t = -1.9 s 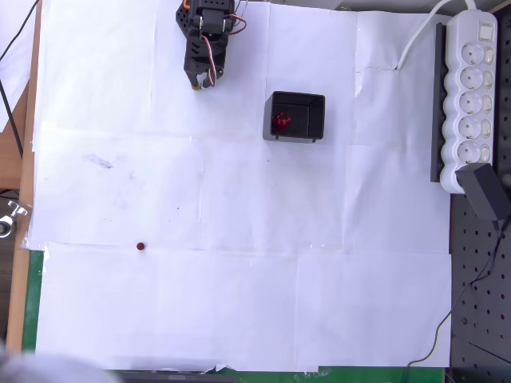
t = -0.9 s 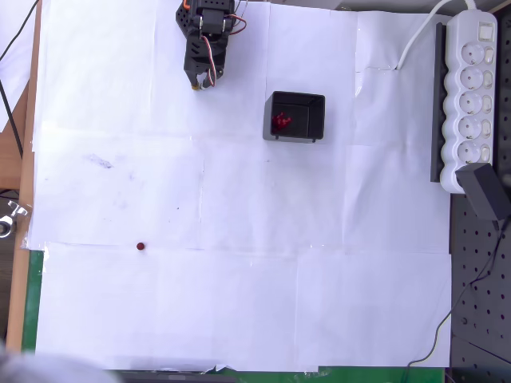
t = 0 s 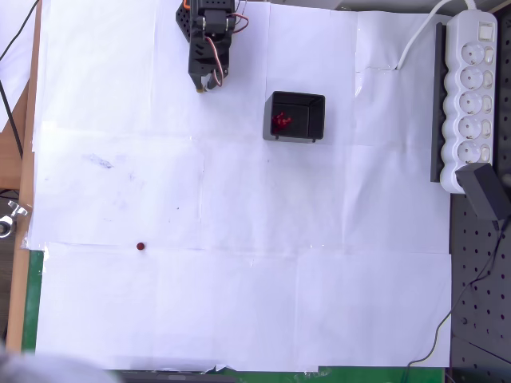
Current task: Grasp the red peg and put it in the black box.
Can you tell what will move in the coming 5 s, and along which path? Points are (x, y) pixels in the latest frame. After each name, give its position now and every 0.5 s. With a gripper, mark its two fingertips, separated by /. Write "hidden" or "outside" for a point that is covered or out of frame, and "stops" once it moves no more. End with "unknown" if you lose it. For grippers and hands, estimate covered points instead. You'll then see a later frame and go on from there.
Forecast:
black robot gripper: (200, 91)/(207, 89) (181, 113)/(188, 113) (165, 173)/(173, 175) (162, 208)/(170, 209) (160, 220)/(168, 222) (157, 216)/(167, 219) (154, 213)/(166, 216) (148, 212)/(184, 213) (140, 217)/(202, 214) (133, 229)/(197, 226) (132, 240)/(196, 236)

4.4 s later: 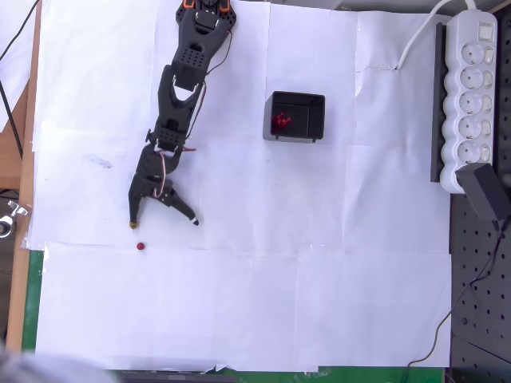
black robot gripper: (133, 227)/(197, 223) (133, 239)/(196, 235) (131, 244)/(195, 240) (130, 248)/(192, 245) (130, 248)/(182, 251) (130, 248)/(168, 255) (130, 248)/(158, 256) (130, 247)/(157, 255) (131, 247)/(156, 254) (131, 247)/(149, 252) (132, 243)/(144, 247)

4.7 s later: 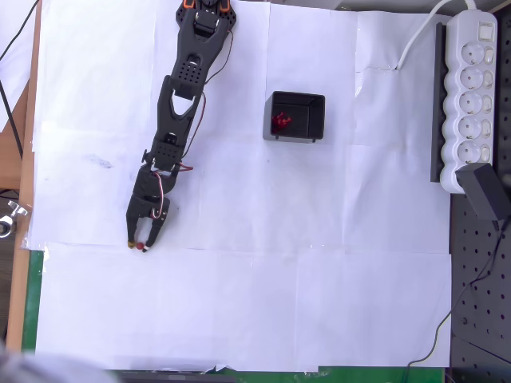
red peg: (140, 246) (139, 240) (139, 234) (191, 200) (243, 167) (272, 141) (286, 121) stops
black robot gripper: (131, 247)/(145, 251) (132, 241)/(144, 244) (133, 235)/(144, 238) (185, 202)/(196, 204) (236, 170)/(248, 170) (267, 143)/(279, 140) (283, 119)/(295, 113) (284, 117)/(313, 105) (263, 116)/(287, 107) (217, 114)/(227, 112) (200, 112)/(207, 111)

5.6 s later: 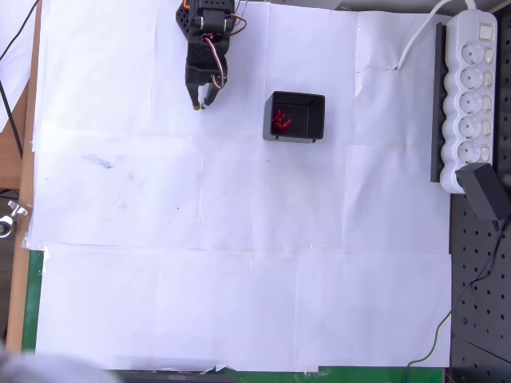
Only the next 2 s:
black robot gripper: (196, 109)/(204, 108) (196, 95)/(204, 93) (196, 89)/(204, 88) stops

